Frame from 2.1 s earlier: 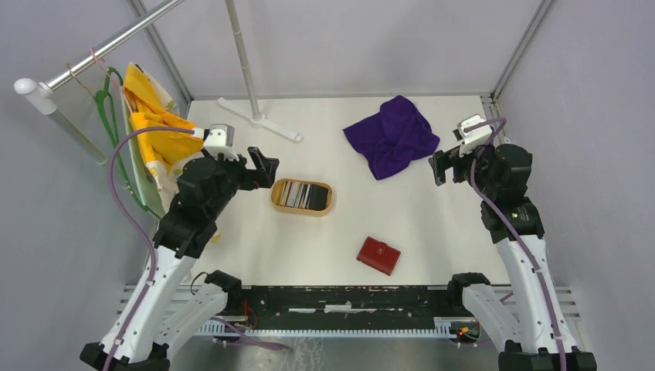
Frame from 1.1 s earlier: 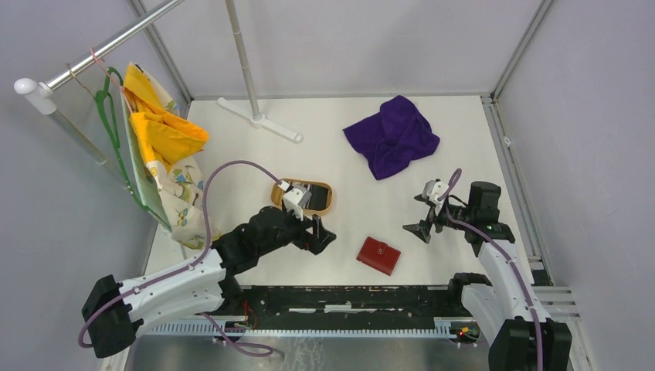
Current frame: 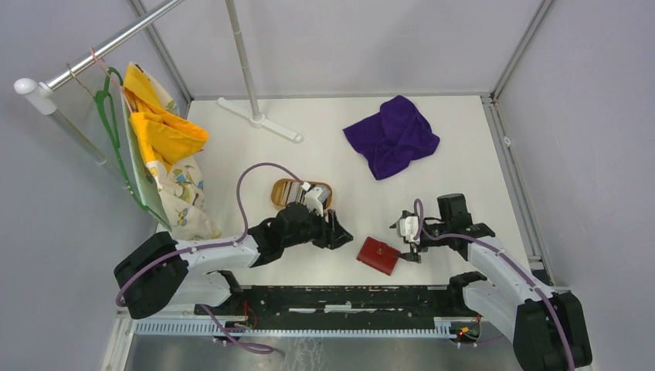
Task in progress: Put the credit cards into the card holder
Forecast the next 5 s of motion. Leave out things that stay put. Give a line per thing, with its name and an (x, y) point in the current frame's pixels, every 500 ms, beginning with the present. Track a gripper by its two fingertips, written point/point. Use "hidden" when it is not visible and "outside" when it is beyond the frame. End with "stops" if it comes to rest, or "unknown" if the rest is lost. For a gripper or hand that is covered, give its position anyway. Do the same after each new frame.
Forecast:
robot's left gripper: (341, 233)/(352, 237) (353, 247)/(362, 250) (363, 247)/(363, 247) (361, 238)/(365, 240) (346, 223)/(362, 233) (340, 241)/(350, 245) (346, 245)/(355, 247) (349, 248)/(357, 250) stops
robot's right gripper: (391, 254)/(389, 228) (392, 262)/(388, 247) (390, 265)/(386, 253) (394, 261)/(388, 243) (396, 258)/(386, 228) (391, 263)/(380, 247) (384, 256)/(377, 246) (384, 255)/(379, 247) (383, 254)/(380, 248) (382, 254)/(377, 245) (379, 249)/(378, 248)

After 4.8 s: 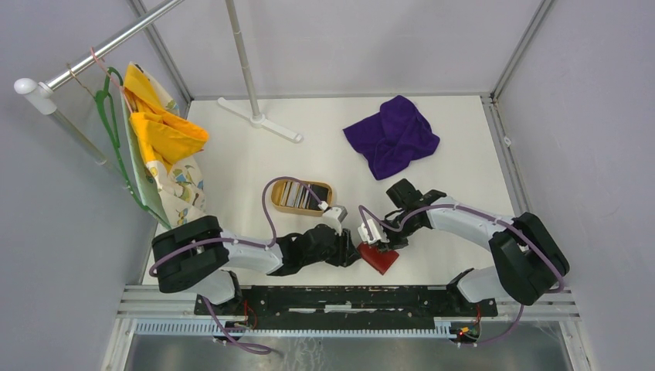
red card holder: (379, 253) (377, 254) (375, 254) (375, 253) (375, 252) (375, 254) (378, 246) (378, 240) (378, 239) (381, 233) (388, 225)
robot's left gripper: (351, 251)/(360, 254) (354, 247)/(362, 249) (352, 244)/(365, 248) (355, 243)/(358, 244) (359, 250)/(361, 250) (360, 250)/(362, 251) (358, 243)/(372, 248) (361, 245)/(376, 246) (362, 246)/(374, 245) (362, 240)/(362, 240) (362, 228)/(362, 228)
robot's right gripper: (380, 251)/(378, 247) (378, 248)/(378, 248) (377, 245)/(377, 245) (383, 250)/(377, 236) (381, 253)/(376, 239) (378, 243)/(378, 242) (378, 228)/(378, 228) (375, 224)/(375, 224) (376, 221)/(376, 221) (390, 207)/(390, 207) (414, 215)/(417, 210)

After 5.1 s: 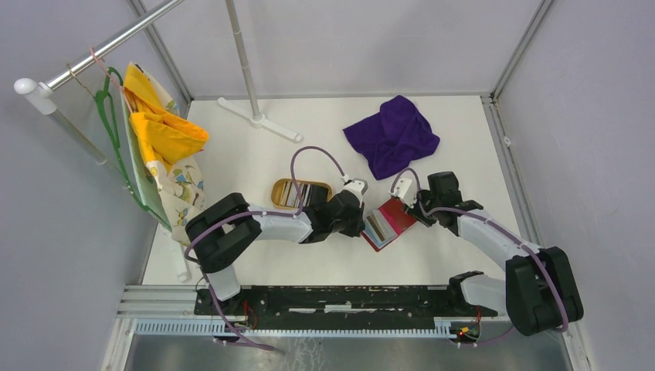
red card holder: (389, 223) (390, 225) (392, 228) (390, 225) (386, 227) (390, 228) (389, 226) (387, 213) stops
robot's left gripper: (363, 226)/(363, 226) (369, 228)/(369, 228) (370, 234)/(370, 234) (371, 234)/(371, 234) (368, 235)/(368, 235) (368, 236)/(368, 236) (366, 232)/(366, 232) (361, 214)/(365, 215) (345, 204)/(354, 207) (299, 185)/(317, 187) (304, 189)/(319, 192)
robot's right gripper: (416, 215)/(420, 207) (389, 235)/(388, 215) (383, 251)/(379, 230) (384, 248)/(380, 223) (389, 234)/(389, 217) (393, 222)/(397, 208) (387, 232)/(389, 219) (388, 235)/(390, 228) (379, 236)/(380, 230) (368, 210)/(368, 195) (379, 216)/(379, 203)

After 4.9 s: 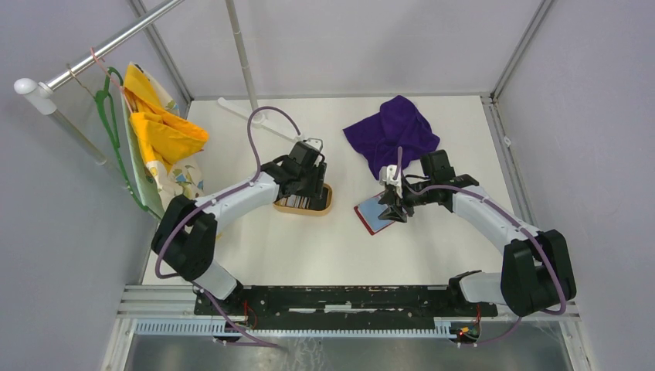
oval wooden tray of cards: (302, 197) (302, 197) (302, 197) (306, 200) (312, 203) (320, 206) (325, 208) stops
black credit card: (318, 198) (318, 198) (318, 198) (322, 201) (327, 205) (336, 208) (342, 209) stops
robot's left gripper: (304, 189)/(319, 192) (305, 195)/(320, 200) (307, 194)/(318, 198) (313, 195)/(317, 196) (322, 200)/(324, 201) (330, 203)/(332, 204) (338, 204)/(341, 204) (344, 206)/(349, 206) (342, 209)/(350, 210) (345, 211)/(350, 211) (342, 211)/(344, 211)

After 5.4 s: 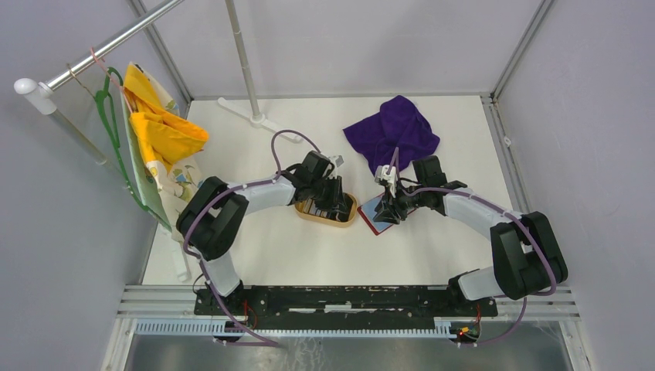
black credit card: (343, 208) (342, 205) (341, 200) (343, 197) (341, 194) (340, 190) (339, 189) (334, 194) (339, 197) (341, 202) (344, 205)
robot's left gripper: (345, 212)/(347, 212) (342, 208)/(343, 208) (340, 205)/(340, 205) (342, 204)/(342, 204) (336, 195)/(336, 195) (342, 190)/(342, 190) (341, 196)/(342, 196) (335, 200)/(335, 200) (339, 200)/(339, 200) (339, 208)/(339, 208) (342, 211)/(345, 211)
robot's right gripper: (374, 219)/(375, 210) (373, 220)/(374, 210) (364, 219)/(366, 202) (351, 200)/(356, 186) (345, 208)/(350, 195) (339, 206)/(344, 197) (340, 201)/(341, 200) (349, 195)/(356, 184) (364, 190)/(371, 175) stops

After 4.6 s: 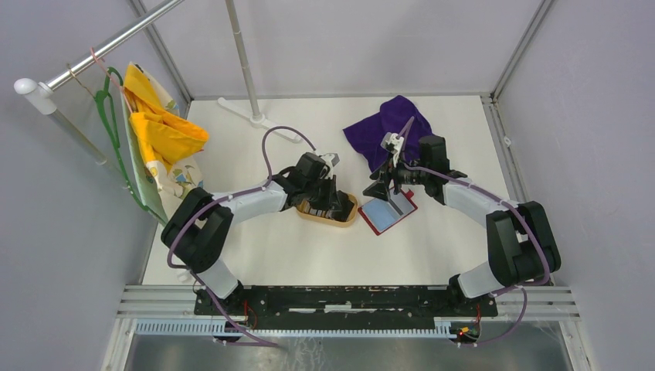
silver credit card with black stripe: hidden (337, 210) (337, 210) (337, 210) (335, 208) (333, 206) (333, 205) (332, 203) (330, 199) (328, 194) (346, 200)
robot's left gripper: (340, 209)/(340, 209) (341, 210)/(345, 211) (343, 209)/(346, 209) (343, 206)/(345, 206) (340, 207)/(340, 207) (337, 206)/(338, 206) (335, 208)/(337, 208) (332, 208)/(334, 208) (330, 207)/(330, 207) (322, 197)/(322, 197) (350, 208)/(350, 208)
robot's right gripper: (364, 192)/(370, 177) (364, 192)/(370, 177) (364, 192)/(370, 177) (364, 193)/(370, 177) (364, 193)/(369, 178) (364, 193)/(369, 178) (364, 193)/(369, 178) (364, 193)/(369, 178) (364, 193)/(369, 178) (365, 194)/(370, 177) (374, 229)/(372, 198)

